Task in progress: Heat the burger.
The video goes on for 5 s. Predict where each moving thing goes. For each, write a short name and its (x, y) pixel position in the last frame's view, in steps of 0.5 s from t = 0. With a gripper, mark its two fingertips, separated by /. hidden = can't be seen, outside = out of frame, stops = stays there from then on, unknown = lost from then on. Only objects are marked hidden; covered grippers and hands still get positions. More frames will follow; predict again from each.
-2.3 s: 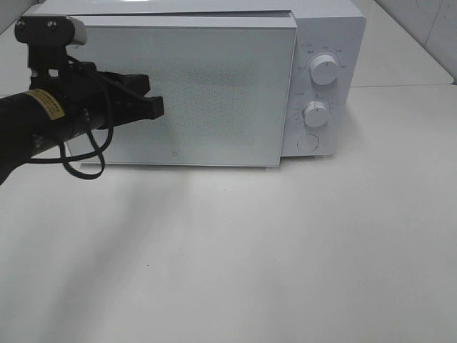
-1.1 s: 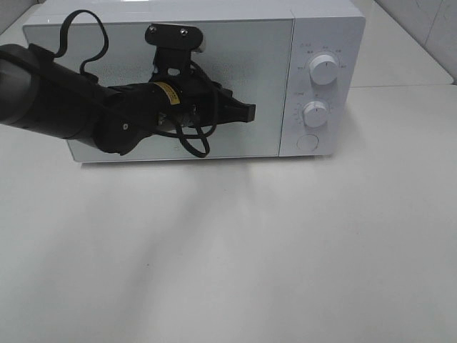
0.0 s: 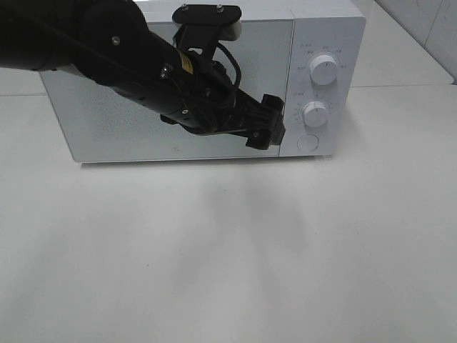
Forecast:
left gripper: (276, 101)/(216, 84) (238, 136)/(160, 119) (132, 101)/(68, 89) (46, 53)/(0, 46) outside outside outside outside outside outside outside

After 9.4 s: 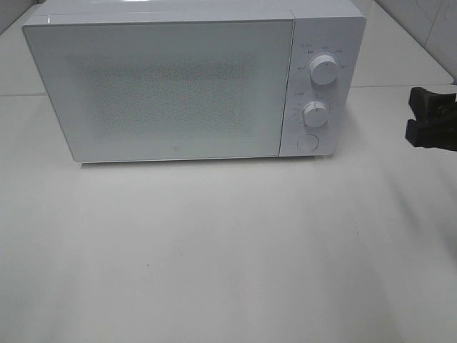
right gripper: (415, 93)/(456, 94) (365, 118)/(427, 120) (326, 123)/(394, 124) (305, 120)/(370, 120) (295, 117)/(357, 117) (289, 112)/(347, 112) (285, 114)/(342, 113) (292, 115)/(335, 114) (300, 115)/(328, 114) (301, 114)/(328, 114) (307, 105)/(322, 124)

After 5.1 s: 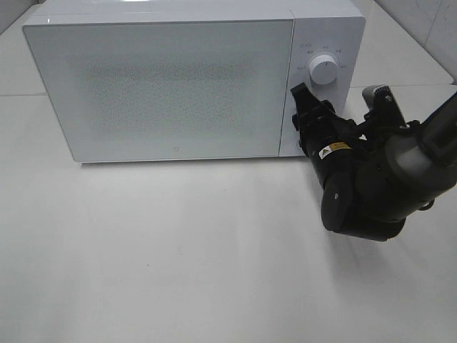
right gripper: (310, 103)/(320, 126) (316, 101)/(313, 126) (316, 101)/(312, 126) (316, 101)/(312, 126) (316, 101)/(312, 126) (314, 94)/(308, 136) (314, 98)/(311, 149) (319, 100)/(326, 149) (321, 92)/(333, 129) (316, 111)/(323, 127) outside

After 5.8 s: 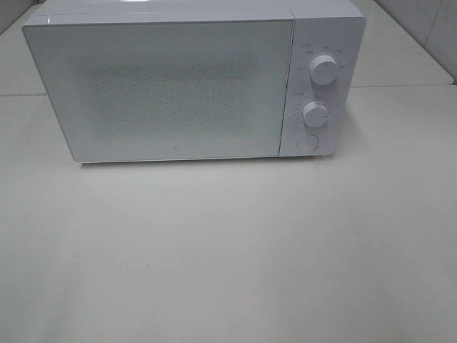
right gripper: outside outside outside outside outside outside outside outside (434, 128)/(435, 134) (384, 148)/(385, 155) (340, 150)/(341, 156)

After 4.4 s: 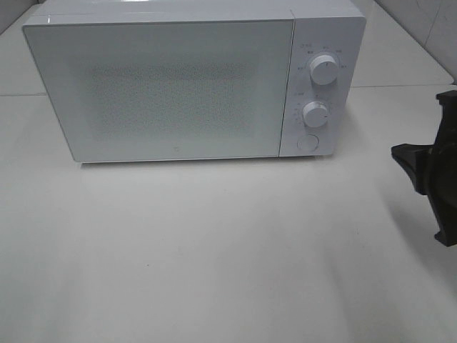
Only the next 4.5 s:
white microwave door: (168, 91) (168, 91) (168, 91) (168, 91) (168, 91) (168, 91) (168, 91) (152, 111) (127, 144) (111, 164)
right gripper: (393, 148)/(393, 154) (349, 150)/(350, 156) (319, 148)/(320, 154) (309, 145)/(310, 150) (307, 142)/(308, 148) stops

